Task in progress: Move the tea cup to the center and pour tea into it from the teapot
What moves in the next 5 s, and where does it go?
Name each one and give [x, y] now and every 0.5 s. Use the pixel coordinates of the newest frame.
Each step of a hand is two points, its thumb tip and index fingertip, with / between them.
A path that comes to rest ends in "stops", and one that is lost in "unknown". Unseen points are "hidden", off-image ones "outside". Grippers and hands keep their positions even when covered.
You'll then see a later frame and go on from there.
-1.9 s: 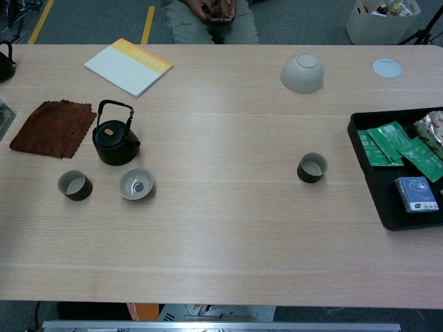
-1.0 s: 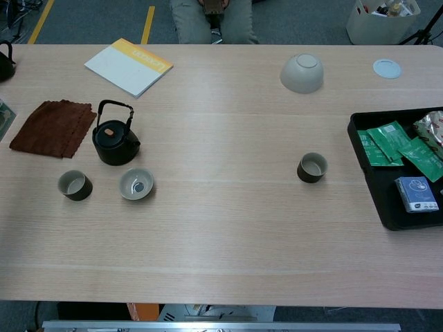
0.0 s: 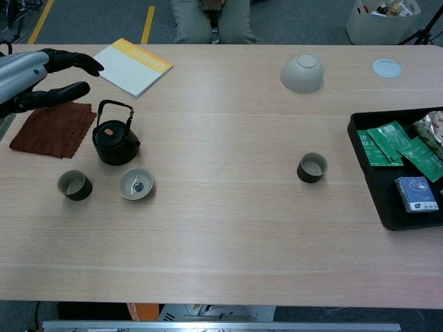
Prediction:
black teapot: [116, 138] [116, 138] [116, 138] [115, 141] [113, 142] [112, 146] stops
left robot hand: [88, 86]/[102, 69] [123, 88]/[127, 77] [135, 99]/[129, 96] [139, 104]/[127, 104] [129, 103]/[116, 103] [108, 119]/[99, 117] [109, 134]/[101, 131] [117, 144]/[108, 141] [120, 150]/[111, 147] [118, 151]/[109, 148] [114, 154]/[105, 150]

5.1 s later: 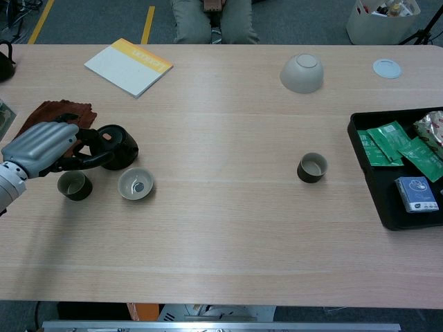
black teapot: [111, 147] [111, 147] [112, 149] [113, 150] [113, 151] [113, 151] [105, 148] [90, 137] [77, 125] [62, 112] [54, 102]
dark tea cup: [75, 185] [75, 185] [75, 185] [75, 185] [75, 185] [75, 185] [72, 188] [66, 194] stops
left robot hand: [113, 155]/[105, 150] [116, 160]/[109, 153] [118, 166]/[111, 158] [118, 171]/[111, 162] [122, 167]/[112, 159] [125, 154]/[112, 150] [116, 133]/[98, 130] [105, 113]/[78, 110] [95, 100]/[67, 95] [81, 92]/[53, 76] [74, 83]/[45, 67]

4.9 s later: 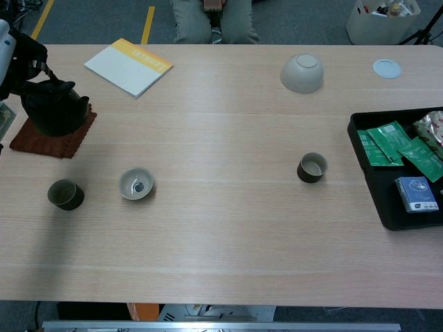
black teapot: [54, 102] [52, 101] [52, 105] [51, 110] [48, 113] [46, 113] [42, 111] [39, 110] [36, 112] [33, 114] [32, 117]
dark tea cup: [312, 167] [312, 167] [312, 167] [312, 167] [312, 167] [306, 164] [277, 151] [229, 147] [207, 155] [199, 162] [201, 165]
left robot hand: [74, 84]/[45, 68] [74, 82]/[43, 66] [74, 87]/[43, 69] [73, 94]/[42, 76] [70, 97]/[39, 79] [67, 97]/[36, 79] [65, 95]/[33, 76] [62, 93]/[30, 74] [58, 95]/[25, 76] [54, 98]/[21, 80] [53, 102]/[20, 83]
right robot hand: outside [393, 159]/[357, 107] [364, 169]/[329, 124] [339, 179]/[306, 141] [328, 179]/[301, 150] [317, 173]/[295, 150] [288, 160]/[268, 138] [240, 155]/[219, 134] [218, 161]/[197, 143] [208, 167]/[188, 151] [212, 170]/[189, 153]

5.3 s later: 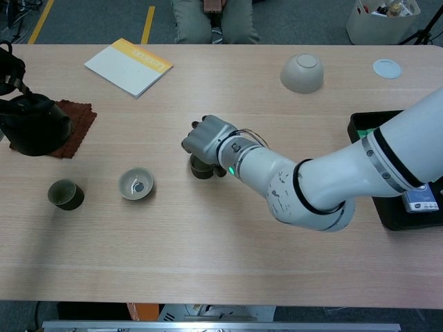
black teapot: [33, 118] [31, 113] [64, 115] [112, 118] [145, 124] [163, 129] [171, 129] [174, 128] [176, 129] [175, 128] [173, 127]
left robot hand: [54, 102]/[21, 84] [52, 98]/[19, 79] [88, 102]/[61, 84] [138, 108]/[118, 90] [171, 119]/[157, 103] [189, 126]/[178, 111] [199, 128]/[190, 114] [203, 130]/[197, 118] [205, 135]/[201, 123] [202, 136]/[200, 124] [199, 137]/[197, 126]
right robot hand: [215, 170]/[189, 151] [228, 150]/[197, 122] [310, 107]/[280, 71] [390, 93]/[362, 51] [409, 99]/[382, 57] [422, 106]/[395, 64] [427, 107]/[401, 66] [430, 110]/[405, 69] [433, 111]/[408, 70] [435, 111]/[410, 69] [436, 110]/[412, 68]

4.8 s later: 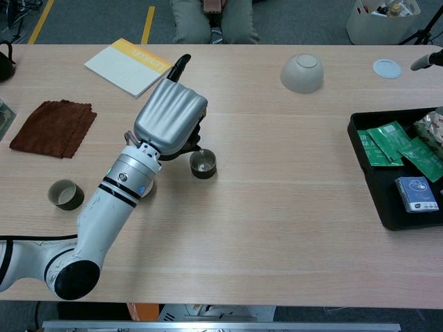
black teapot: [174, 127] [172, 126] [170, 125] [171, 127] [172, 130] [172, 130] [160, 123] [149, 125] [143, 128] [138, 130] [134, 131]
left robot hand: [199, 137]/[198, 127] [197, 136]/[197, 125] [195, 136]/[195, 124] [197, 136]/[196, 125] [200, 135]/[196, 123] [198, 128]/[187, 113] [180, 115]/[164, 100] [167, 116]/[152, 102] [160, 119]/[145, 105] [154, 121]/[140, 108] [150, 122]/[137, 111]

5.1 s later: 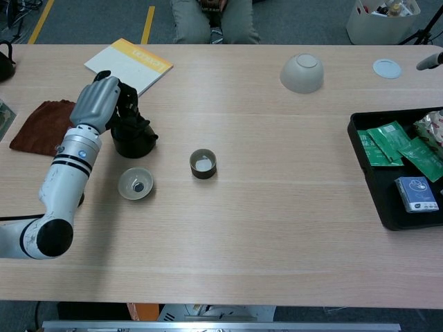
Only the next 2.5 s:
left robot hand: [149, 122]/[137, 111] [149, 123]/[139, 111] [156, 116]/[146, 92] [125, 115]/[121, 78] [53, 126]/[56, 80] [16, 134]/[15, 85]
right robot hand: [442, 113]/[417, 68] [442, 111]/[420, 65] [442, 108]/[422, 60] [442, 104]/[435, 56] outside outside

